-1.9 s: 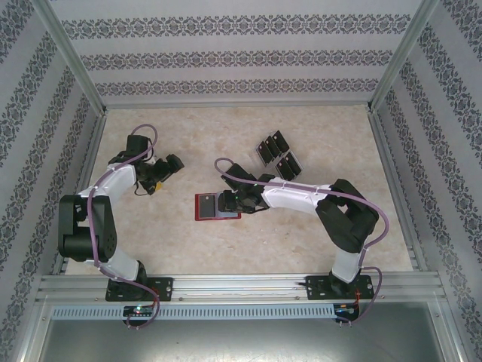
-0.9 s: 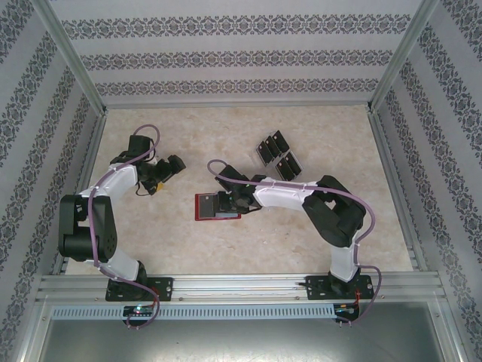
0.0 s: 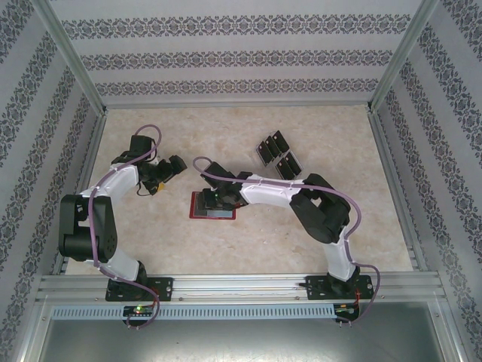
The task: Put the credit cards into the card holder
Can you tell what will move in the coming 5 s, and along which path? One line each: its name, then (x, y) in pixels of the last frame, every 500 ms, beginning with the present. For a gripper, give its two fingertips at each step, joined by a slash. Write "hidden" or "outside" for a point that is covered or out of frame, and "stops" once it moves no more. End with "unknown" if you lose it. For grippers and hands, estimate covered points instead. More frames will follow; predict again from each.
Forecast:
red card holder: (213, 205) (208, 204) (204, 204) (201, 204) (201, 204) (201, 204) (204, 204) (215, 200) (221, 198) stops
black credit card: (201, 204) (195, 202) (192, 202) (190, 201) (190, 200) (191, 200) (194, 200) (205, 197) (210, 196) stops
robot's left gripper: (164, 185)/(183, 170) (164, 185)/(183, 170) (164, 185)/(183, 170) (164, 184)/(183, 169) (149, 168)/(167, 151) (157, 185)/(176, 170) (171, 198)/(192, 185) (178, 199)/(199, 188) (184, 190)/(205, 178) (194, 178)/(215, 167) (194, 178)/(215, 167)
robot's right gripper: (202, 205)/(214, 205) (194, 204)/(206, 204) (187, 203)/(199, 203) (181, 201)/(192, 201) (165, 188)/(176, 187) (184, 196)/(196, 195) (206, 212)/(217, 211) (224, 204)/(236, 205) (237, 165)/(248, 167) (263, 148)/(272, 148) (263, 146)/(270, 146)

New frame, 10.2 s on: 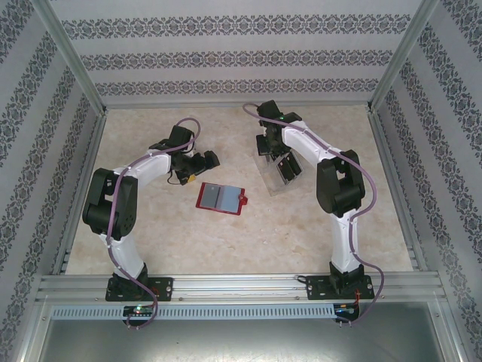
red card holder: (221, 198) (221, 198) (221, 198) (221, 198) (221, 198) (227, 200) (233, 201) stops
black credit card: (210, 196) (210, 196) (210, 196) (210, 196) (210, 196) (216, 197) (221, 199) stops
black credit card: (265, 151) (263, 150) (250, 163) (236, 176) (223, 189) (230, 194) (237, 199) stops
robot's left gripper: (195, 177)/(216, 166) (195, 177)/(215, 166) (195, 181)/(216, 171) (186, 193)/(207, 181) (184, 189)/(206, 178) (186, 187)/(208, 176) (187, 185)/(209, 174) (194, 188)/(215, 177) (196, 186)/(219, 178) (193, 189)/(217, 190) (191, 193)/(215, 195)
robot's right gripper: (268, 151)/(269, 151) (264, 149)/(264, 149) (247, 146)/(248, 146) (237, 192)/(237, 192) (227, 189)/(227, 189) (229, 195)/(230, 195) (243, 205)/(243, 205) (242, 199)/(242, 200) stops

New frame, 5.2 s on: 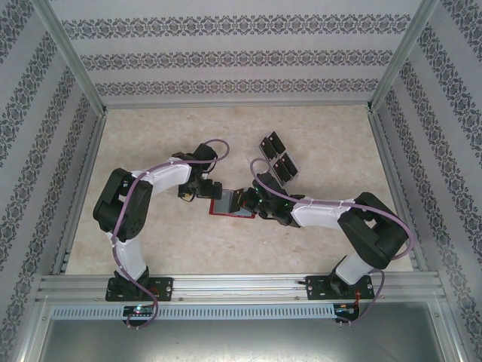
red card holder: (233, 203) (233, 203) (233, 204) (233, 204) (233, 205) (233, 206) (238, 206) (244, 205) (247, 205) (247, 205) (243, 205)
black credit card: (222, 201) (222, 201) (221, 202) (221, 202) (221, 202) (222, 203) (227, 203) (233, 202) (236, 202) (235, 202) (232, 201)
robot's left gripper: (191, 195)/(215, 197) (191, 195)/(215, 197) (191, 194)/(215, 197) (191, 194)/(215, 197) (191, 195)/(215, 197) (191, 195)/(215, 197) (185, 190)/(210, 190) (183, 201)/(208, 202) (187, 205)/(212, 207) stops
robot's right gripper: (241, 200)/(241, 200) (240, 201)/(240, 201) (240, 204)/(241, 204) (239, 205)/(239, 205) (236, 203)/(236, 204) (233, 204)/(239, 207) (234, 205)/(241, 207) (238, 205)/(245, 208) (245, 201)/(252, 203) (245, 202)/(252, 204) (239, 202)/(246, 204)

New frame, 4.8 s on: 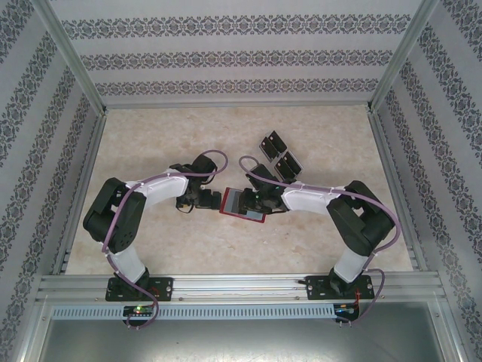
black credit card: (243, 203) (236, 202) (236, 202) (236, 202) (235, 202) stops
robot's left gripper: (189, 205)/(214, 206) (189, 205)/(214, 207) (190, 205)/(215, 207) (190, 205)/(215, 207) (190, 205)/(215, 207) (190, 205)/(215, 207) (190, 205)/(215, 207) (193, 201)/(218, 203) (204, 185)/(229, 188) (213, 193)/(238, 198) (216, 199)/(241, 204)
robot's right gripper: (242, 204)/(249, 206) (234, 201)/(242, 203) (236, 202)/(243, 204) (239, 206)/(246, 207) (236, 207)/(244, 208) (233, 208)/(240, 209) (238, 204)/(246, 205) (246, 208)/(250, 209) (253, 209)/(254, 209) stops

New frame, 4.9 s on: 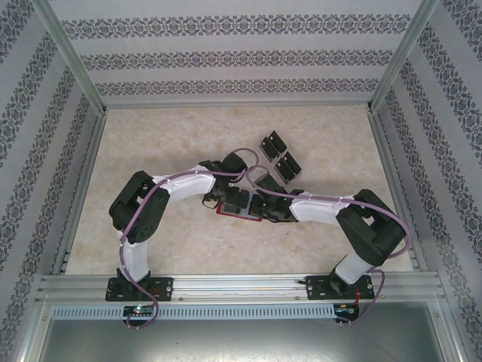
robot's left gripper: (216, 199)/(241, 203) (213, 197)/(238, 203) (211, 197)/(235, 202) (211, 190)/(237, 194) (194, 199)/(219, 200) (195, 202)/(220, 203) (195, 204)/(220, 204) (195, 203)/(220, 204) (178, 189)/(202, 182) (176, 187)/(200, 179) (199, 191)/(223, 189)
robot's right gripper: (254, 209)/(254, 209) (254, 209)/(255, 210) (255, 209)/(256, 209) (252, 206)/(255, 207) (249, 202)/(256, 204) (249, 209)/(257, 210) (248, 210)/(256, 212) (243, 207)/(251, 209) (233, 201)/(242, 203) (218, 199)/(227, 200) (257, 175)/(266, 178)

